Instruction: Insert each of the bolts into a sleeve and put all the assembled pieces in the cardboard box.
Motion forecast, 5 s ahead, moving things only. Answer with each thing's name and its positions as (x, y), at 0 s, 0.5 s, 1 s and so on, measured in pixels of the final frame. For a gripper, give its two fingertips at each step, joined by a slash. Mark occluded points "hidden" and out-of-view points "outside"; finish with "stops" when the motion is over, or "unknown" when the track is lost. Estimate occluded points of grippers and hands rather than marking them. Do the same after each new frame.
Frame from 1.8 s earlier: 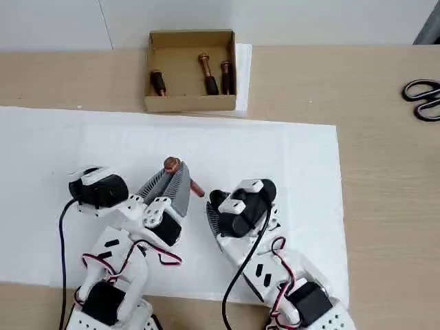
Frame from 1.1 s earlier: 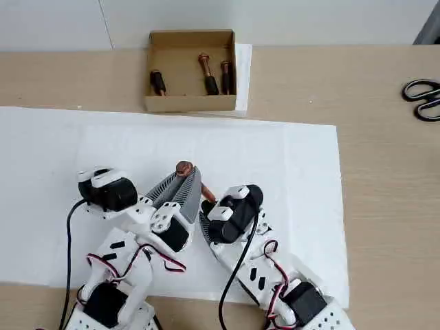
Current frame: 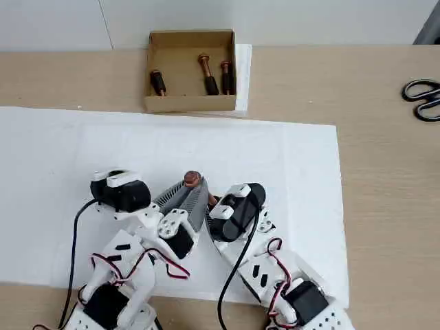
copper bolt: (203, 192) (214, 206) (213, 210) (215, 212) (216, 214) (217, 215) (218, 215) (218, 215) (226, 210) (245, 198) (254, 170)
left gripper: (190, 180)/(203, 178) (205, 195)/(218, 197) (204, 200)/(217, 203) (207, 201)/(219, 205) (210, 201)/(220, 208) (209, 200)/(222, 212) (203, 196)/(221, 216) (192, 187)/(204, 202) (168, 180)/(174, 181) (141, 182)/(146, 182) (124, 183)/(129, 183)
right gripper: (207, 210)/(223, 202) (208, 217)/(224, 208) (207, 219)/(223, 211) (208, 220)/(224, 211) (209, 220)/(225, 212) (209, 220)/(225, 212) (209, 220)/(226, 212) (210, 220)/(226, 212) (217, 216)/(234, 208) (236, 206)/(254, 199) (244, 178)/(262, 173)

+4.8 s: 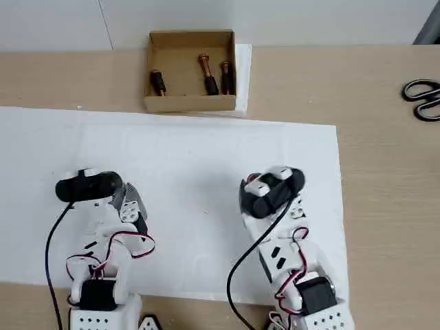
copper bolt: (257, 191) (249, 138) (240, 85) (230, 63) (221, 54) (218, 61) (222, 73) (225, 80) stops
copper bolt with black sleeve: (208, 75) (208, 75) (208, 75) (208, 75) (208, 75) (208, 75) (196, 76) (188, 76) stops
right gripper: (247, 199)/(265, 193) (239, 147)/(256, 142) (231, 94)/(247, 90) (221, 72)/(238, 68) (213, 62)/(230, 58) (210, 68)/(229, 63) (210, 60)/(242, 48) (217, 58)/(255, 48) (228, 66)/(266, 60) (248, 61)/(288, 54) (278, 26)/(323, 29)

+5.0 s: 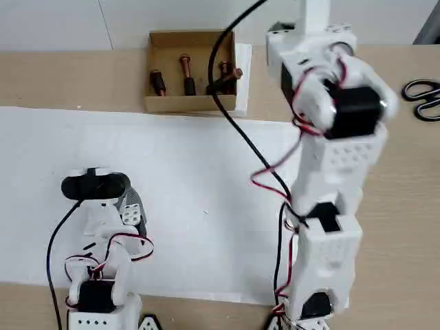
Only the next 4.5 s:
right gripper: (278, 26)/(323, 29) (311, 73)/(357, 76) (310, 146)/(339, 146) (301, 183)/(311, 181) (298, 186)/(305, 183) stops

